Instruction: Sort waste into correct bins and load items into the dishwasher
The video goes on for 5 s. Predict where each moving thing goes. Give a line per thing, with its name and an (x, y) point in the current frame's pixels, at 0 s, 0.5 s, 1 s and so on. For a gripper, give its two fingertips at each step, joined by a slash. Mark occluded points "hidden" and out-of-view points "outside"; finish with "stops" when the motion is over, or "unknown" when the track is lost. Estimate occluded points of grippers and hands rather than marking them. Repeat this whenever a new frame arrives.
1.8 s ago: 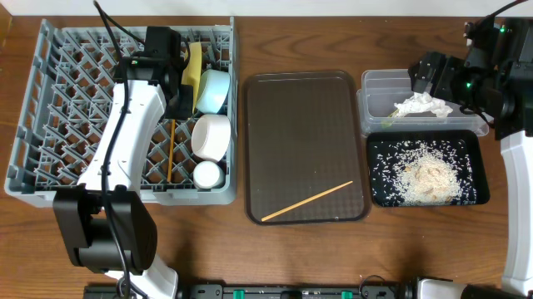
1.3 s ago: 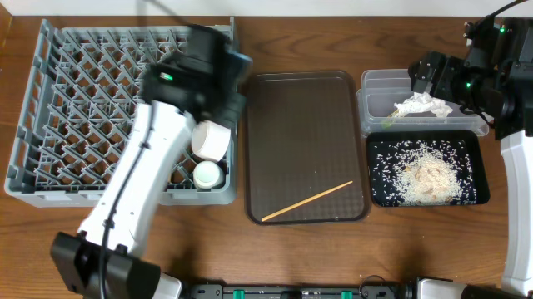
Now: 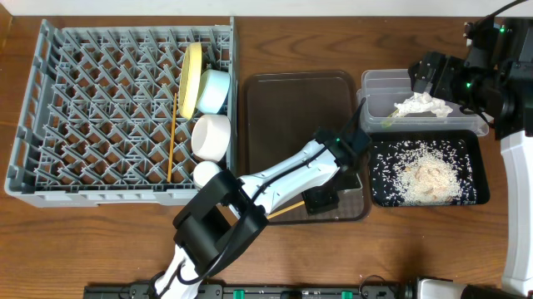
robot's left gripper: (311, 186)/(318, 211) (304, 183)/(311, 211) (305, 184)/(311, 207) (307, 189)/(310, 201) (307, 191)/(309, 200) (306, 188)/(310, 203) (307, 183)/(313, 205) (308, 184)/(312, 206) (307, 197)/(307, 198) (305, 157)/(306, 158) (207, 88)/(208, 88)

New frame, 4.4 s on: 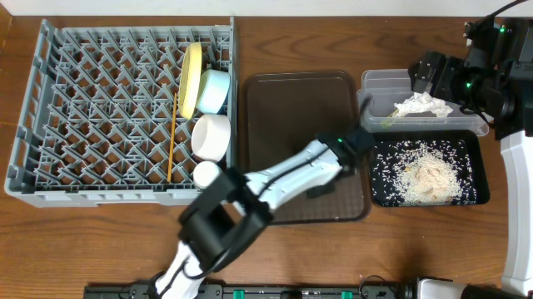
wooden chopstick: hidden hidden (167, 120) (171, 129) (173, 136) stops
robot's left gripper: (307, 175)/(307, 176) (227, 90)/(228, 91) (172, 105)/(174, 105) (172, 118)/(189, 122) (143, 116)/(169, 118) (118, 170)/(156, 166) (154, 165)/(191, 158) (140, 162)/(179, 152) (123, 170)/(164, 162) (127, 176)/(168, 169) (127, 176)/(168, 169)

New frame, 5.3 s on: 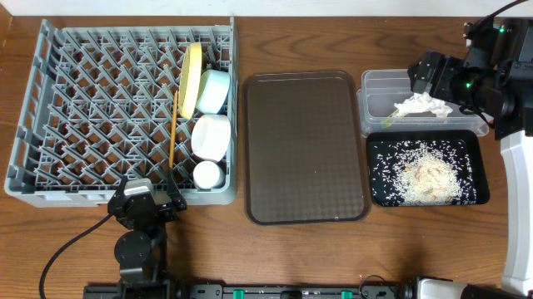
robot's right gripper: (411, 69)/(454, 82) (413, 85)/(461, 87) (404, 135)/(452, 135) (396, 164)/(442, 164) (399, 169)/(445, 171) stops

